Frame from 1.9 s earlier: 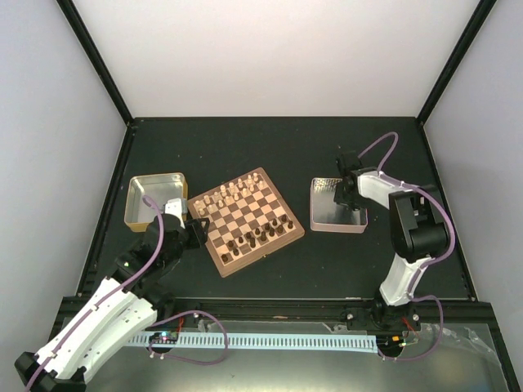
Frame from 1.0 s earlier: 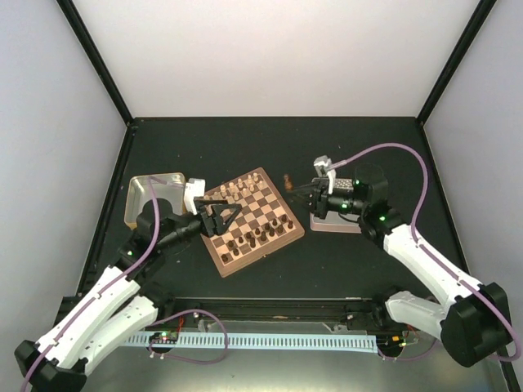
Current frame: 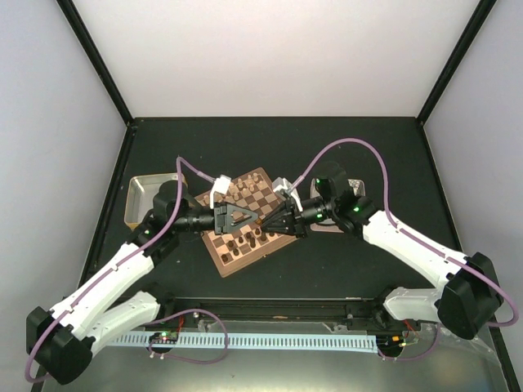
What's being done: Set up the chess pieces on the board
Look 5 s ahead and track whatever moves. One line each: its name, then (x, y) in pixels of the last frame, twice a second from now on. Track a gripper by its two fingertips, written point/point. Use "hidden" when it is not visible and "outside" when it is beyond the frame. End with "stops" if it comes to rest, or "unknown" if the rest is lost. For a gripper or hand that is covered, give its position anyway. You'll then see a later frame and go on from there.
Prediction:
dark brown chess piece: (259, 220) (261, 217) (262, 213) (261, 212) (261, 212) (261, 212) (259, 214) (244, 224) (240, 225) (240, 223) (240, 221)
robot's left gripper: (255, 215)/(257, 216) (241, 211)/(243, 212) (210, 234)/(213, 234) (218, 242)/(221, 242) (219, 245)/(222, 245) (217, 246)/(226, 245) (215, 235)/(226, 235) (232, 218)/(243, 220) (239, 218)/(244, 218) stops
robot's right gripper: (261, 228)/(261, 226) (261, 224)/(262, 222) (262, 218)/(264, 216) (262, 217)/(264, 216) (262, 217)/(264, 216) (262, 217)/(264, 216) (261, 219)/(262, 217) (243, 231)/(243, 228) (241, 231)/(241, 228) (239, 226)/(240, 224) (239, 227)/(242, 219)

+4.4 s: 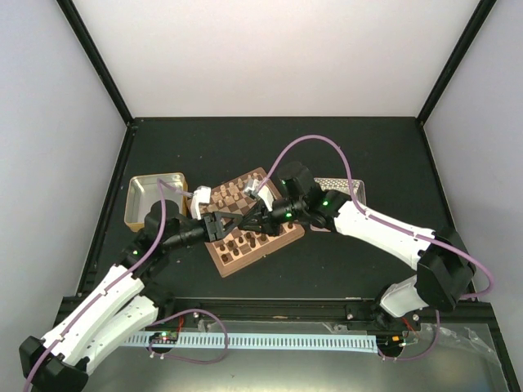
dark brown chess piece: (239, 223) (240, 221) (241, 207) (240, 196) (236, 193) (234, 194) (235, 212) (239, 240) hidden hidden hidden
robot's left gripper: (235, 218)/(242, 218) (238, 218)/(240, 218) (238, 201)/(239, 201) (232, 187)/(233, 187) (230, 184)/(231, 184) (229, 184)/(230, 184) (199, 204)/(216, 198) (173, 208)/(199, 203) (164, 212)/(192, 206) (154, 214)/(182, 206) (153, 214)/(182, 206)
robot's right gripper: (239, 226)/(240, 224) (239, 227)/(240, 222) (251, 202)/(256, 201) (243, 193)/(242, 198) (241, 190)/(240, 193) (238, 191)/(238, 192) (240, 209)/(241, 209) (246, 247)/(248, 246) stops

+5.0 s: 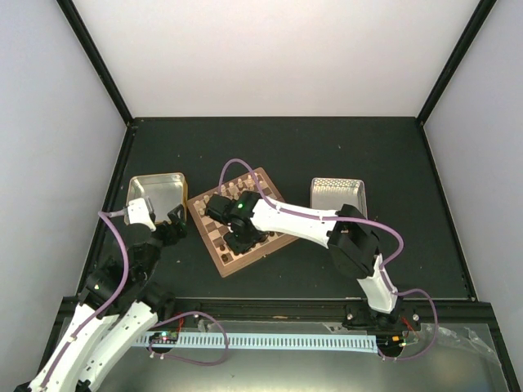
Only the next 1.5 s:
robot's left gripper: (153, 214)/(182, 206) (153, 212)/(184, 205) (157, 208)/(188, 209) (132, 206)/(165, 211)
robot's right gripper: (242, 247)/(248, 243) (241, 233)/(251, 228) (310, 202)/(337, 199) (383, 200)/(417, 205)

